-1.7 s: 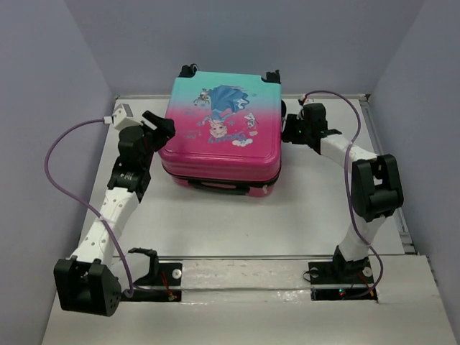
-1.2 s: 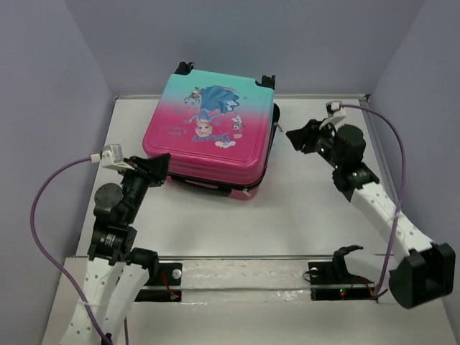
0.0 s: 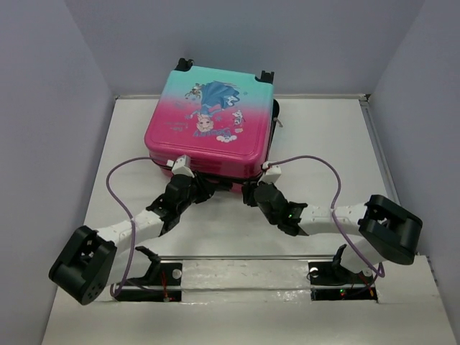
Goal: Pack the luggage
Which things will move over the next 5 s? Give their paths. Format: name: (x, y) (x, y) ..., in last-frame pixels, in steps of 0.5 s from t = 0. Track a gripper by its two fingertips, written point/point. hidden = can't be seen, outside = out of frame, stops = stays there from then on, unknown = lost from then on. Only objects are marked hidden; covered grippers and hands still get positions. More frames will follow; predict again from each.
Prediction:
pink and teal hard-shell suitcase: (212, 127) (220, 125) (230, 123) (228, 129) (229, 128) (244, 127) (261, 125) stops
robot's left gripper: (212, 186)/(215, 185) (233, 182)/(233, 182) (253, 172)/(270, 174) (174, 140)/(188, 136) (159, 158)/(165, 150) (176, 157)/(183, 151) (199, 155)/(209, 151) (182, 122)/(195, 114) (186, 159)/(193, 153) (210, 176)/(213, 174) (217, 178)/(221, 177)
robot's right gripper: (242, 185)/(250, 185) (257, 186)/(259, 185) (268, 182)/(270, 182) (267, 194)/(269, 194) (265, 194)/(266, 194) (246, 193)/(248, 192) (171, 228)/(172, 227) (252, 177)/(254, 177) (281, 177)/(291, 177) (278, 180)/(285, 179) (281, 178)/(284, 178)

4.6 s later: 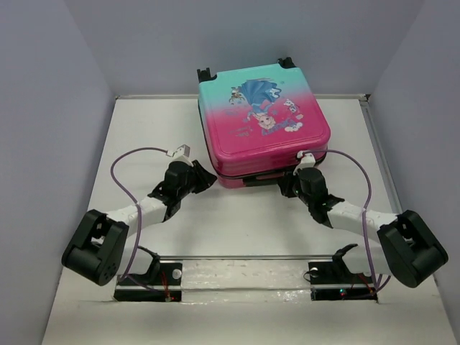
robot's left gripper: (212, 178)/(216, 176) (217, 178)/(221, 177) (216, 177)/(220, 176) (213, 174)/(216, 173) (212, 173)/(216, 172) (211, 173)/(216, 172) (211, 173)/(215, 172) (211, 172)/(215, 171) (210, 171)/(214, 170) (210, 167)/(214, 166) (198, 167)/(206, 166)
robot's right gripper: (279, 180)/(284, 179) (280, 177)/(287, 176) (281, 177)/(289, 176) (281, 175)/(288, 174) (281, 168)/(287, 167) (280, 168)/(287, 167) (280, 169)/(286, 168) (281, 170)/(288, 169) (282, 170)/(283, 170) (252, 181)/(253, 181) (223, 186)/(224, 186)

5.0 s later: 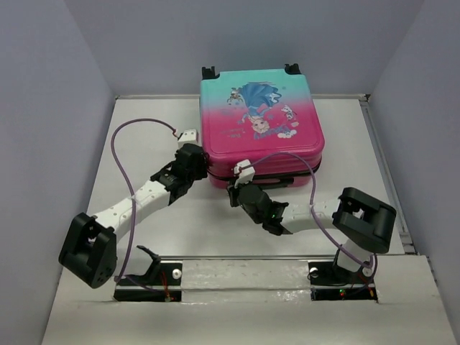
pink and teal hard-shell suitcase: (261, 129) (279, 147) (285, 155) (285, 155) (261, 142) (236, 137) (222, 137) (222, 137) (224, 133) (230, 129) (231, 129)
robot's left gripper: (197, 167)/(206, 166) (201, 100)/(224, 94) (212, 110)/(229, 101) (215, 107)/(226, 100) (193, 112)/(201, 104) (141, 134)/(149, 123) (129, 135)/(142, 117) (196, 170)/(196, 170) (240, 195)/(240, 195) (258, 186)/(258, 186) (216, 172)/(238, 172)
robot's right gripper: (223, 186)/(224, 186) (268, 218)/(268, 218) (275, 221)/(275, 221) (275, 220)/(276, 220) (276, 210)/(276, 210) (268, 174)/(269, 174) (259, 193)/(260, 192) (259, 191)/(259, 191) (262, 187)/(262, 187) (258, 192)/(258, 192) (252, 192)/(252, 192)

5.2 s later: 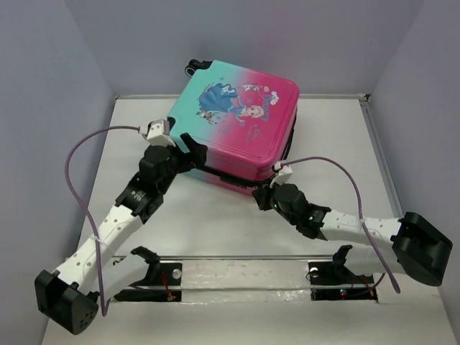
pink and teal hard-shell suitcase: (231, 129) (231, 129) (231, 129) (232, 129) (235, 130) (250, 130) (260, 129) (266, 128) (272, 125) stops
robot's left gripper: (184, 152)/(206, 146) (147, 139)/(163, 124) (151, 133)/(164, 118) (155, 128)/(161, 115) (158, 128)/(162, 119) (182, 150)/(186, 142) (194, 162)/(200, 154) (225, 171)/(233, 167) (260, 176)/(272, 176) (258, 170)/(279, 172) (162, 116)/(186, 112)
robot's right gripper: (250, 192)/(251, 192) (251, 192)/(251, 192) (250, 193)/(250, 193) (249, 193)/(250, 193) (245, 194)/(246, 194) (252, 182)/(253, 182) (214, 189)/(215, 188) (247, 189)/(248, 189) (253, 189)/(254, 189) (247, 182)/(248, 182) (246, 187)/(246, 187)

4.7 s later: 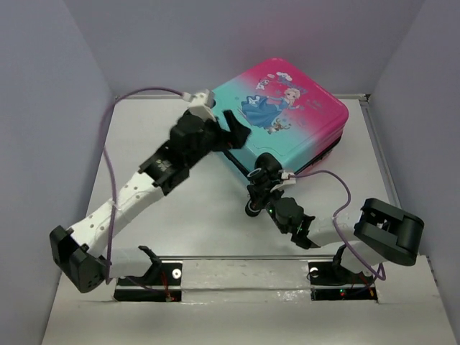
pink and teal hard-shell suitcase: (273, 126) (273, 127) (272, 128) (272, 128) (272, 128) (264, 129) (250, 129) (247, 126) (244, 121) (242, 123) (243, 126)
robot's left gripper: (225, 130)/(248, 129) (168, 122)/(192, 123) (177, 109)/(198, 117) (187, 114)/(201, 120) (188, 113)/(202, 119) (184, 134)/(198, 138) (178, 149)/(192, 150) (227, 170)/(234, 173) (241, 175)/(241, 175) (168, 146)/(192, 147) (175, 160)/(197, 162)
robot's right gripper: (246, 186)/(247, 186) (246, 189)/(246, 189) (243, 190)/(243, 190) (242, 191)/(243, 190) (250, 187)/(250, 187) (269, 184)/(269, 184) (262, 185)/(263, 185) (277, 168)/(277, 168) (252, 171)/(252, 170) (258, 174)/(258, 174) (263, 175)/(263, 175)

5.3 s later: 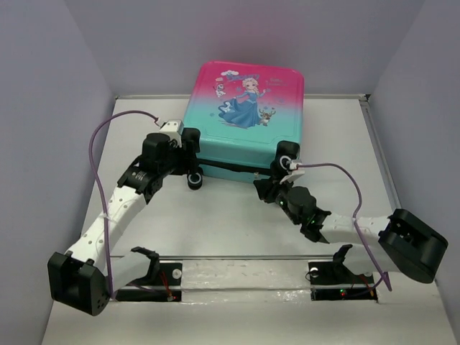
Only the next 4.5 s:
pink and teal hard-shell suitcase: (243, 125) (244, 124) (248, 126) (251, 128) (253, 129) stops
robot's left gripper: (180, 161)/(199, 162) (183, 161)/(196, 162) (196, 169)/(209, 171) (215, 185)/(224, 188) (220, 174)/(220, 174) (210, 173)/(224, 179) (212, 181)/(229, 188) (223, 182)/(237, 187) (239, 187)/(239, 187) (242, 179)/(242, 179)
robot's right gripper: (253, 180)/(260, 179) (252, 181)/(263, 180) (264, 174)/(276, 174) (260, 179)/(269, 178) (272, 182)/(283, 182) (285, 178)/(300, 180) (278, 170)/(290, 169) (281, 169)/(283, 169) (259, 183)/(260, 182) (216, 192)/(217, 191)

